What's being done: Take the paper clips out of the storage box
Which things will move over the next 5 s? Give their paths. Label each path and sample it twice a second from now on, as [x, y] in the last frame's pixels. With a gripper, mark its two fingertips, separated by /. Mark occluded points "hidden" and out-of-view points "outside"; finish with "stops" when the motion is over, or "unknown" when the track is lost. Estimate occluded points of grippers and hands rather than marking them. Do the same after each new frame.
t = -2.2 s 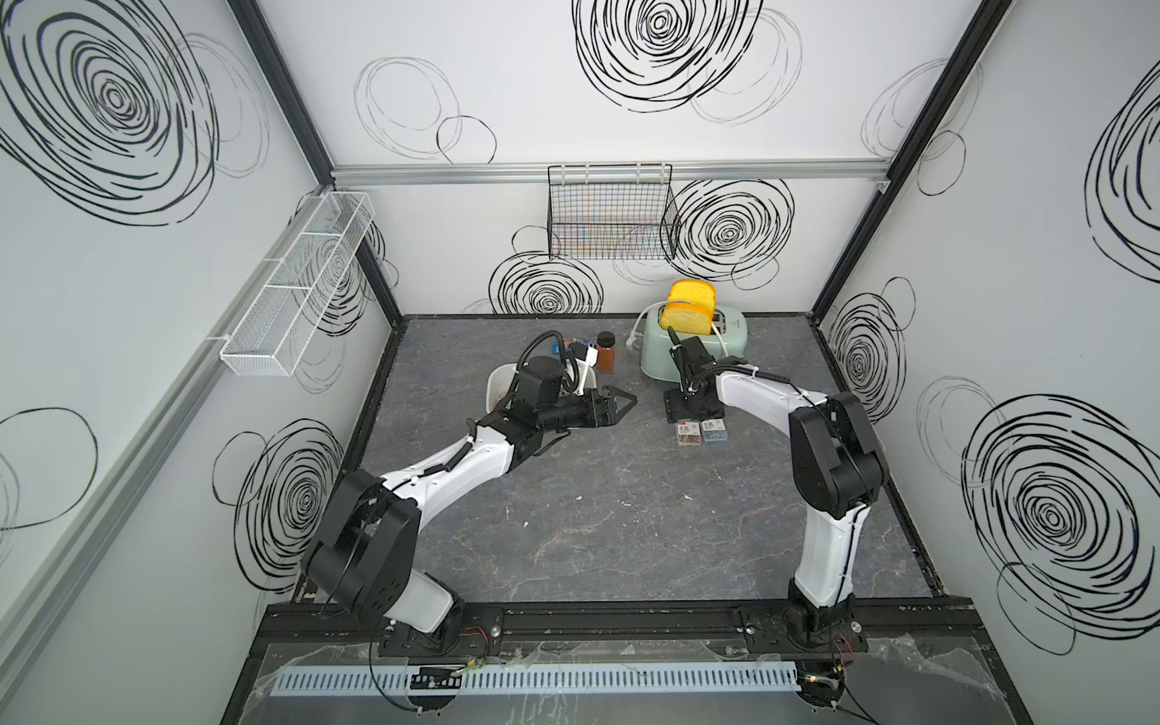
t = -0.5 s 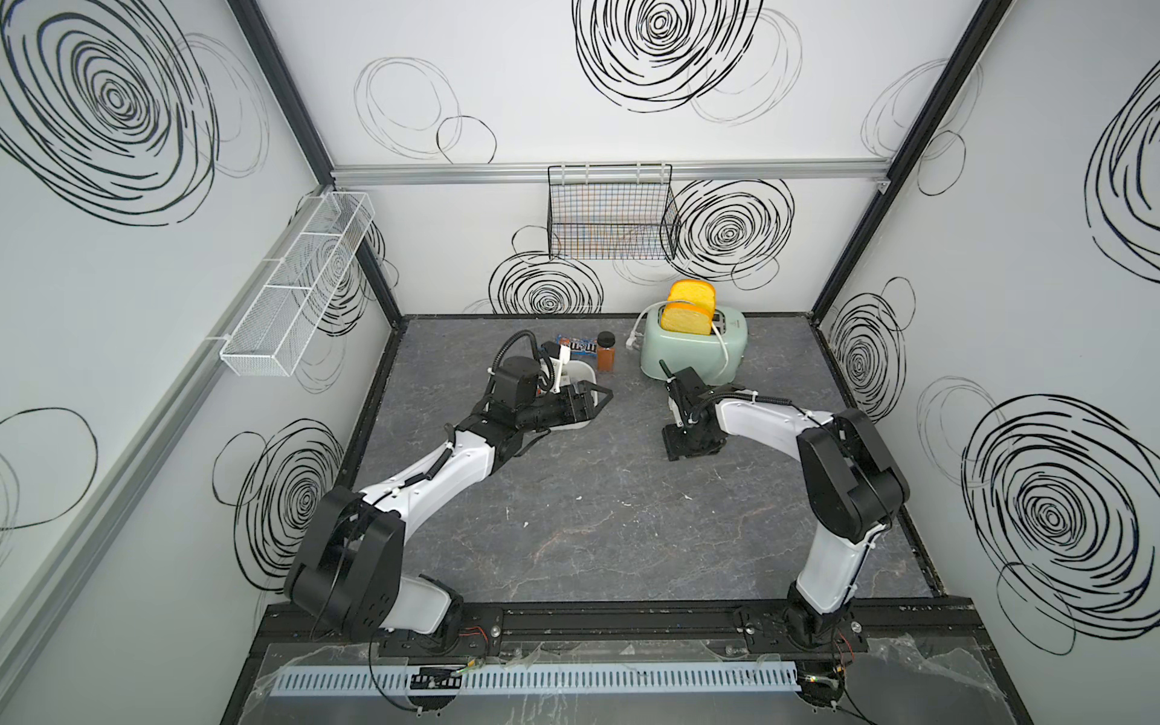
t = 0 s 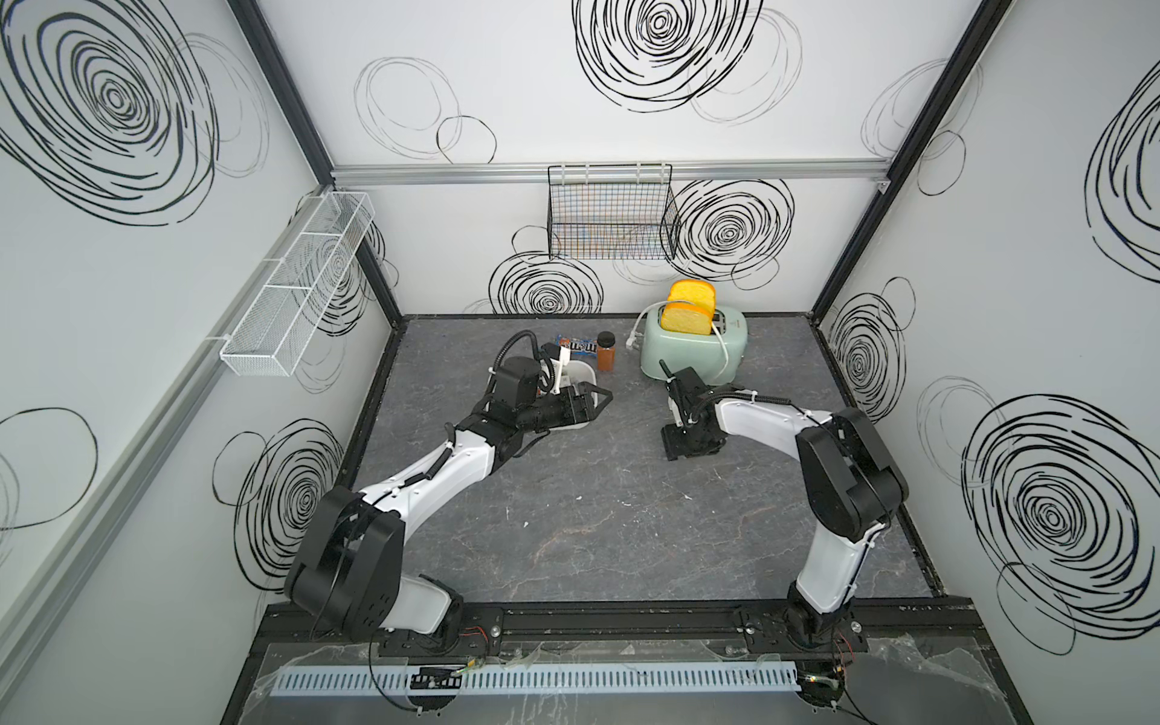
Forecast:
small clear paper clip box: hidden hidden hidden hidden hidden [544, 388] [551, 382] [584, 375] [606, 376] [618, 377] [620, 377]
left gripper: [613, 397]/[609, 390] [587, 389]/[582, 375] [568, 387]/[564, 371] [554, 390]/[552, 375] [551, 391]/[549, 377] [547, 391]/[547, 381] [558, 386]/[556, 373] [594, 384]/[587, 371] [620, 391]/[607, 373] [633, 393]/[613, 372] [635, 394]/[611, 371]
right gripper: [669, 459]/[665, 440] [648, 429]/[646, 411] [640, 409]/[638, 391] [647, 404]/[645, 388] [645, 406]/[643, 390] [645, 404]/[643, 388] [629, 397]/[631, 386] [622, 396]/[619, 374] [624, 404]/[618, 370] [627, 399]/[618, 366] [632, 392]/[620, 368]

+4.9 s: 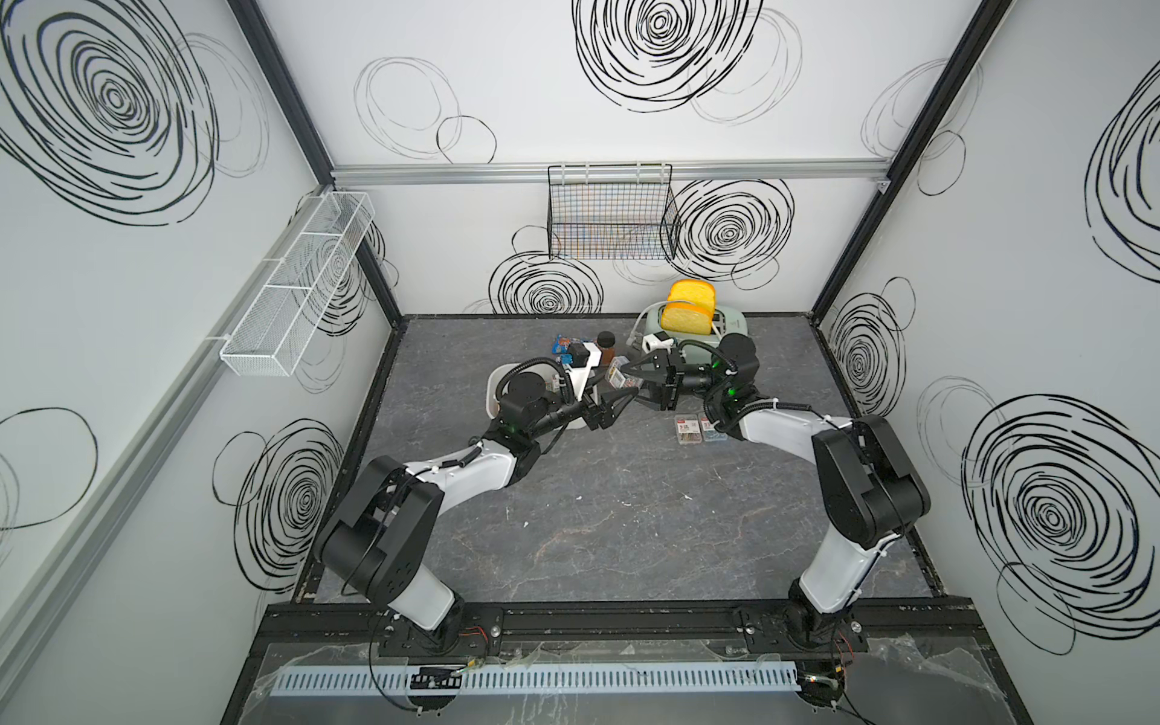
small clear paper clip box: [620, 377] [618, 375] [616, 384] [613, 392] [620, 397] [618, 402] [616, 407] [614, 411] [620, 394] stops
left gripper: [634, 393]/[613, 372] [636, 397]/[605, 368] [617, 402]/[605, 372] [597, 408]/[604, 376] [600, 413]/[614, 384] [604, 412]/[616, 389] [608, 411]/[617, 394] [613, 410]/[618, 399] [624, 395]/[627, 386] stops
right gripper: [633, 393]/[620, 368] [629, 386]/[618, 368] [623, 398]/[614, 384] [618, 411]/[610, 401] [620, 417]/[613, 406] [622, 421]/[613, 406] [625, 425]/[614, 406] [627, 430]/[614, 406] [629, 432]/[611, 415] [630, 421]/[615, 407] [628, 416]/[618, 403]

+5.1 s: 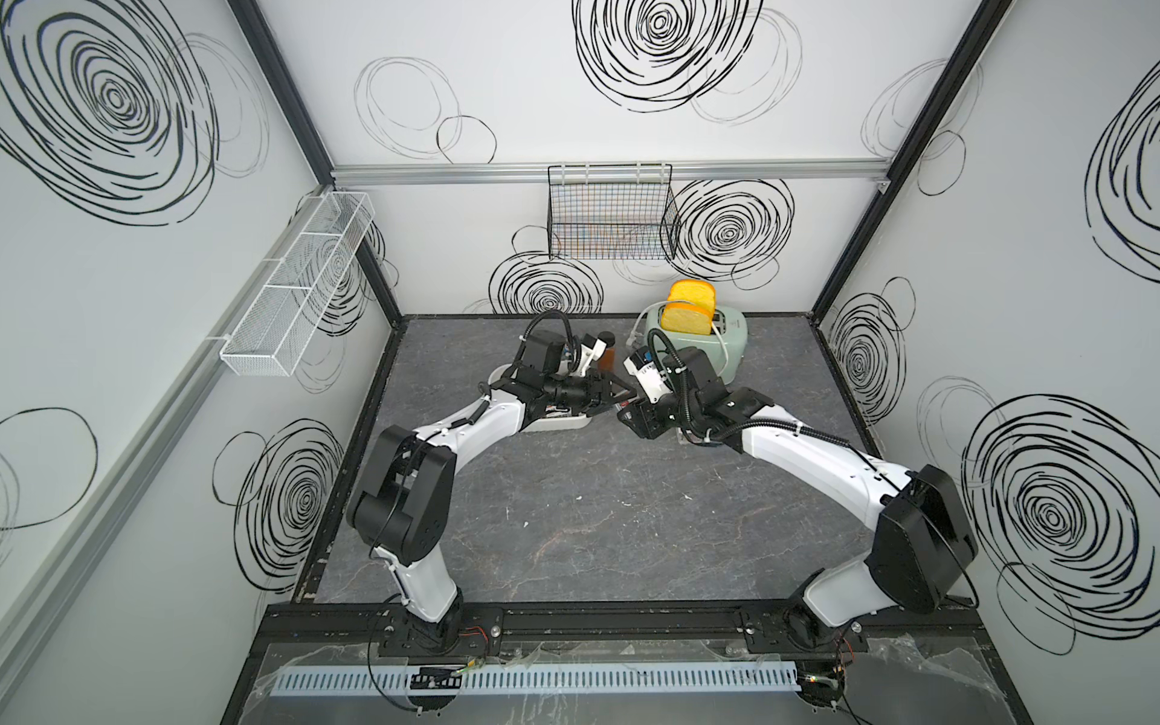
small clear paper clip box: [623, 397] [652, 390] [708, 396] [730, 402] [735, 411] [740, 420] stops
left gripper: [629, 401]/[633, 386] [636, 382]/[633, 375] [623, 378]/[619, 371] [620, 379]/[616, 372] [620, 383]/[616, 376] [620, 387]/[616, 380] [621, 388]/[617, 381] [623, 389]/[619, 382] [612, 387]/[608, 377] [592, 382]/[588, 368] [581, 380]/[578, 363]
right gripper: [627, 415]/[618, 402] [652, 410]/[643, 399] [705, 407]/[699, 396] [725, 411]/[721, 399] [729, 418]/[726, 405] [733, 426]/[731, 412] [729, 429]/[729, 414] [726, 431]/[726, 413] [714, 421]/[714, 402] [696, 404]/[695, 386] [682, 392]/[680, 376]

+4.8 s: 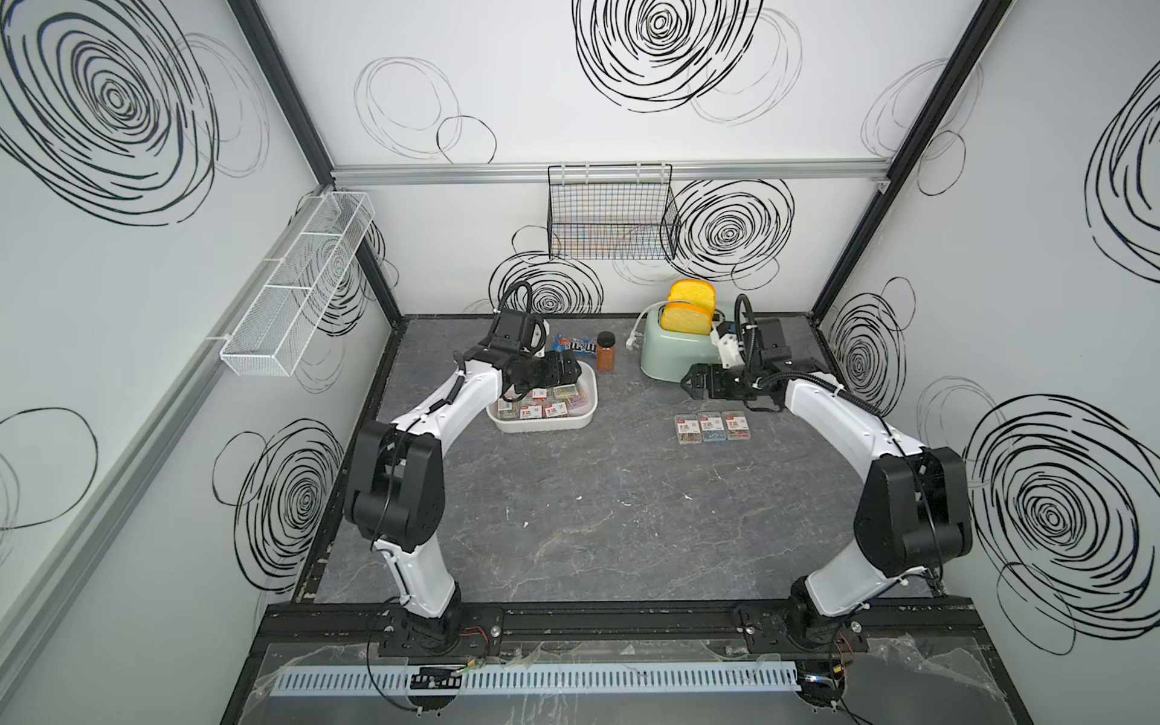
small clear paper clip box: [565, 384] [565, 384] hidden hidden hidden hidden [584, 386] [595, 391] [606, 391] [616, 386] [625, 384]
left gripper: [580, 379]/[576, 362] [584, 382]/[582, 365] [583, 387]/[581, 372] [577, 389]/[577, 376] [581, 390]/[578, 377] [586, 391]/[581, 377] [591, 391]/[584, 377] [603, 395]/[597, 382] [608, 394]/[603, 382] [610, 388]/[606, 377] [612, 383]/[607, 372]
right gripper: [685, 393]/[683, 377] [683, 389]/[681, 374] [683, 388]/[681, 373] [682, 388]/[679, 373] [659, 395]/[656, 382] [630, 403]/[628, 392] [602, 411]/[600, 402] [599, 411]/[599, 401] [607, 408]/[607, 398] [621, 403]/[621, 393] [634, 399]/[634, 389]

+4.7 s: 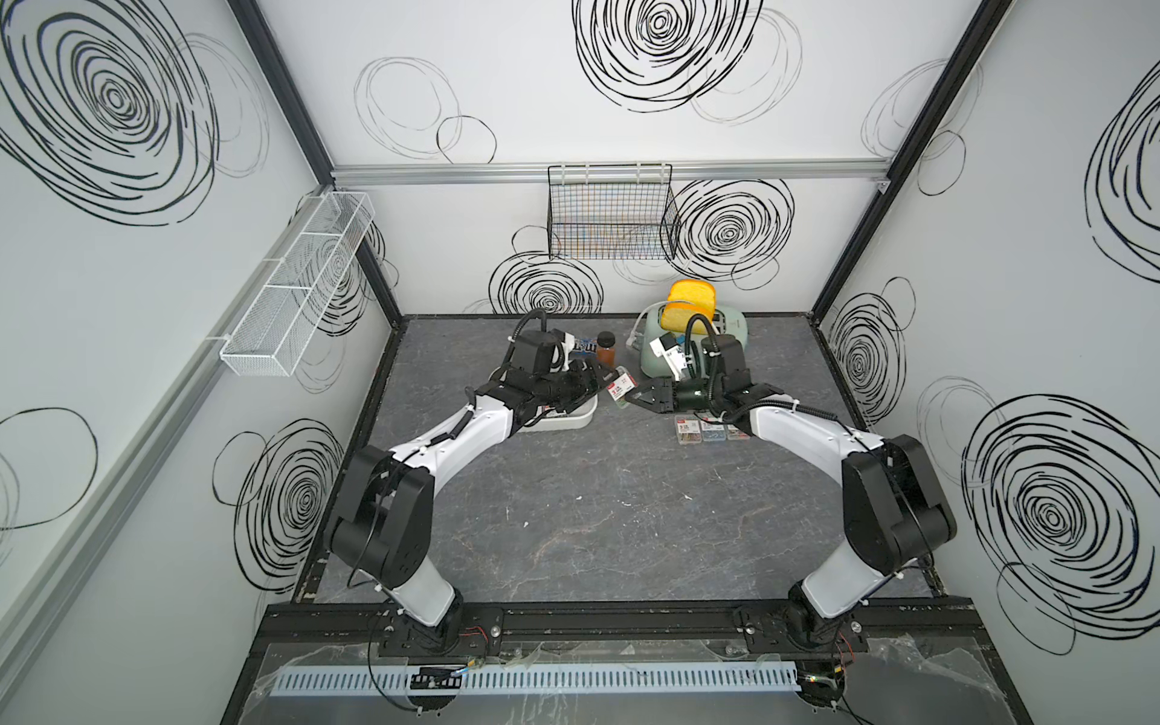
small clear paper clip box: [620, 384] [629, 383] [634, 381] [629, 382] [625, 384] [628, 386] [632, 390] [640, 397] [671, 420] [705, 457] [715, 464]
left gripper: [611, 386]/[607, 375] [612, 380]/[607, 371] [616, 377]/[611, 368] [625, 379]/[620, 370] [625, 381]/[622, 372] [633, 382]/[629, 373] [638, 387]/[634, 378] [643, 388]/[639, 380] [645, 382]/[639, 374] [634, 379]/[630, 372] [630, 380]/[627, 373]
right gripper: [627, 401]/[627, 391] [638, 397]/[638, 388] [645, 393]/[645, 384] [636, 393]/[636, 384] [633, 388]/[634, 379] [627, 400]/[619, 388] [629, 407]/[621, 394] [638, 412]/[631, 399] [668, 431]/[662, 417] [696, 465]/[696, 449] [705, 471]/[705, 454]

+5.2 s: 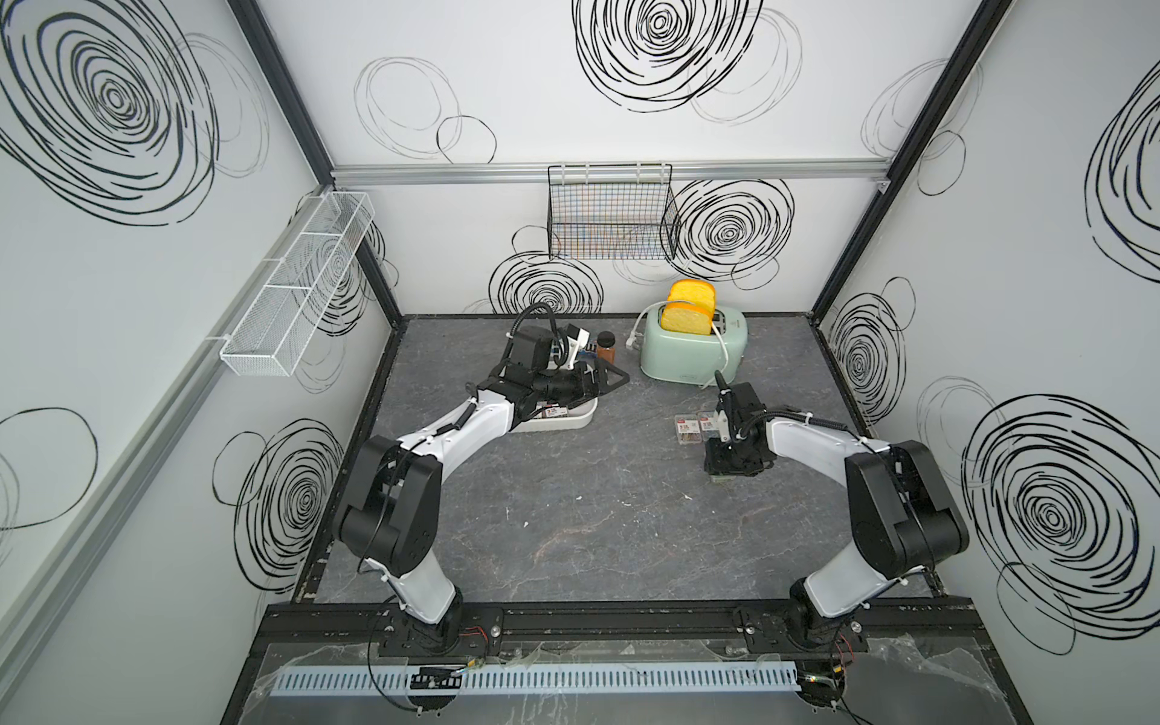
left gripper: [629, 381]/[625, 373] [629, 381]/[625, 373] [629, 381]/[625, 373] [629, 381]/[625, 373] [619, 378]/[615, 368] [602, 373]/[598, 359] [585, 376]/[580, 359] [569, 383]/[566, 368] [559, 386]/[558, 370] stops
right gripper: [709, 473]/[709, 457] [705, 469]/[705, 453] [704, 468]/[704, 450] [706, 467]/[705, 447] [702, 455]/[701, 435] [695, 437]/[694, 418] [682, 420]/[682, 401] [670, 419]/[670, 402] [666, 420]/[666, 403] [663, 418]/[663, 402] [653, 412]/[652, 396]

